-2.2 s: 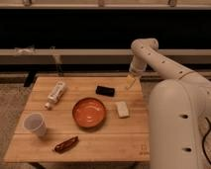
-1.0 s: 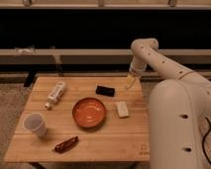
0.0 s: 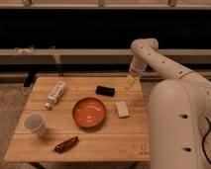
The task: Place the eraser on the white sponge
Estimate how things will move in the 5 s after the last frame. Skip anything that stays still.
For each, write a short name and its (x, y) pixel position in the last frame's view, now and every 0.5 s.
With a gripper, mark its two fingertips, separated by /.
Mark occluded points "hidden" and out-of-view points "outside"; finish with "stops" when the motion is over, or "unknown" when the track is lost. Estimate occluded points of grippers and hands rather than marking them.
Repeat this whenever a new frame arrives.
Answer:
orange bowl: (89, 113) (89, 113) (89, 113) (89, 113) (89, 113) (89, 113) (91, 111) (96, 107) stops
robot's right gripper: (125, 89)/(135, 78) (116, 91)/(125, 78) (104, 97)/(112, 83) (101, 97)/(109, 84) (102, 97)/(109, 84) (100, 101)/(107, 88) (99, 102)/(105, 91) (100, 97)/(104, 90) (99, 94)/(104, 85) (99, 95)/(104, 86) (101, 92)/(104, 87)

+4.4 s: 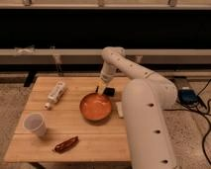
black eraser: (105, 91) (105, 91) (105, 91) (105, 91) (105, 91) (105, 91) (105, 91) (105, 92) (105, 93) (111, 90) (119, 90)
orange bowl: (96, 107) (96, 107) (96, 107) (95, 109) (94, 110) (92, 114) stops
robot's right gripper: (98, 95)/(104, 86) (101, 92)/(104, 87) (101, 93)/(104, 88) (100, 95)/(104, 90) (98, 98)/(104, 88) (98, 98)/(104, 86) (97, 99)/(104, 87) (98, 98)/(103, 89) (102, 94)/(103, 92) (108, 90)/(108, 90) (116, 90)/(117, 89)

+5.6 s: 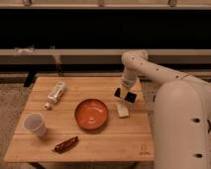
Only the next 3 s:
black eraser: (125, 95) (125, 102) (124, 105) (122, 107) (121, 107) (119, 108) (119, 108)
robot's right gripper: (122, 95)/(122, 94) (122, 102)/(122, 101) (120, 106)/(121, 104) (117, 112)/(121, 101) (116, 113)/(121, 99) (116, 112)/(122, 98) (118, 107)/(124, 94)

